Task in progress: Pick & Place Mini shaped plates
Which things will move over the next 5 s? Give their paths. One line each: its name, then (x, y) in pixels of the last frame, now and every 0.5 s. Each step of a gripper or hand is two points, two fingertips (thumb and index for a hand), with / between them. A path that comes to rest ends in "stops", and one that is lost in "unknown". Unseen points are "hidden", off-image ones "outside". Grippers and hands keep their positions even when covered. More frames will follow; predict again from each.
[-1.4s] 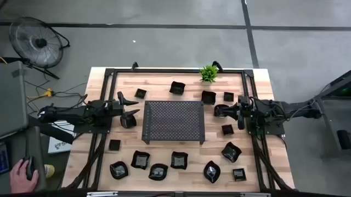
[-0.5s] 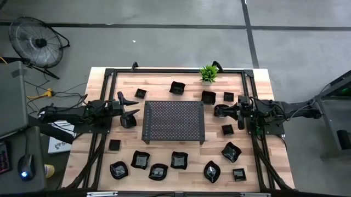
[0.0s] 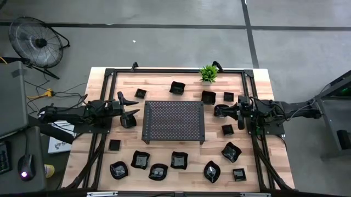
robot's right gripper: (222, 112)/(222, 110) (222, 112)/(222, 110) (222, 111)/(223, 109) (223, 109)/(223, 107) (222, 99)/(222, 99) (223, 98)/(223, 97) (235, 97)/(237, 96) (234, 96)/(238, 95) (234, 94)/(241, 94) (231, 100)/(238, 101) (231, 98)/(237, 99)

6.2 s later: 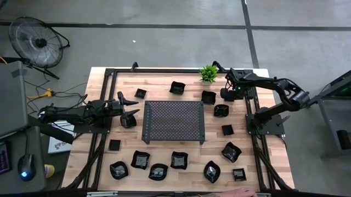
small black square plate: (229, 97) (229, 97) (227, 95) (222, 96) (217, 99) (208, 105) (199, 111) (192, 116) (193, 117) stops
hand on the right: (227, 196)/(215, 194) (227, 196)/(215, 194) (242, 196)/(235, 196) outside outside outside outside outside outside outside outside
robot's right gripper: (232, 99)/(234, 99) (232, 99)/(233, 99) (230, 96)/(230, 96) (227, 94)/(227, 94) (220, 101)/(220, 101) (212, 108)/(212, 108) (204, 113)/(204, 113) (196, 120)/(196, 120) (197, 121)/(198, 121) (197, 121)/(199, 122) (207, 117)/(209, 118)

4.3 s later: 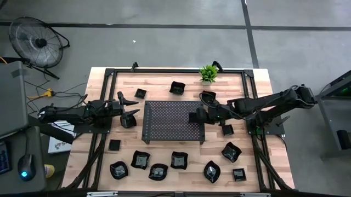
robot's right gripper: (198, 121)/(199, 121) (201, 120)/(203, 121) (218, 116)/(220, 116) (237, 119)/(239, 118) (239, 122)/(242, 122) (231, 126)/(233, 125) (224, 131)/(227, 130) (222, 133)/(227, 131) (221, 134)/(226, 132) (222, 135)/(226, 132) (223, 136)/(229, 134)

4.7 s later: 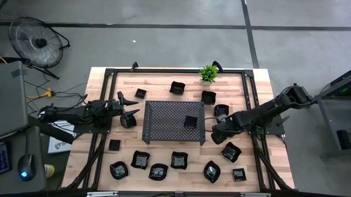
small black square plate: hidden hidden (228, 130) (228, 130) (228, 130) (228, 130) (228, 129) (226, 128) (221, 125) (222, 120) (220, 118)
robot's right gripper: (222, 136)/(226, 134) (230, 134)/(235, 133) (231, 132)/(237, 132) (230, 130)/(236, 129) (229, 129)/(234, 129) (231, 129)/(233, 128) (231, 129)/(232, 129) (230, 128)/(230, 128) (225, 126)/(225, 126) (225, 122)/(225, 122) (224, 119)/(224, 119)

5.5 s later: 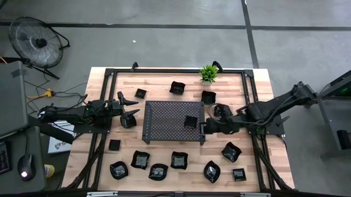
small black square plate: (206, 129) (200, 125) (193, 122) stops
robot's right gripper: (210, 129)/(211, 129) (196, 129)/(197, 129) (195, 123)/(195, 123) (195, 123)/(195, 123) (196, 123)/(196, 123) (194, 123)/(195, 123) (195, 123)/(196, 123) (195, 122)/(197, 122) (206, 125)/(208, 125) (219, 146)/(221, 145) (236, 172)/(237, 170)

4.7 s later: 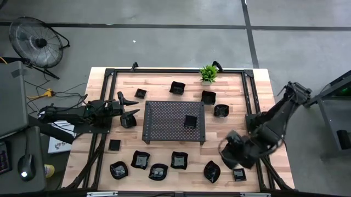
robot's right gripper: (226, 158)/(228, 156) (237, 183)/(238, 180) (238, 189)/(241, 187) (233, 180)/(236, 179) (230, 176)/(237, 174) (231, 177)/(238, 175) (233, 178)/(239, 176) (234, 178)/(238, 177) (233, 178)/(237, 177) (235, 177)/(236, 177) (234, 181)/(234, 181)

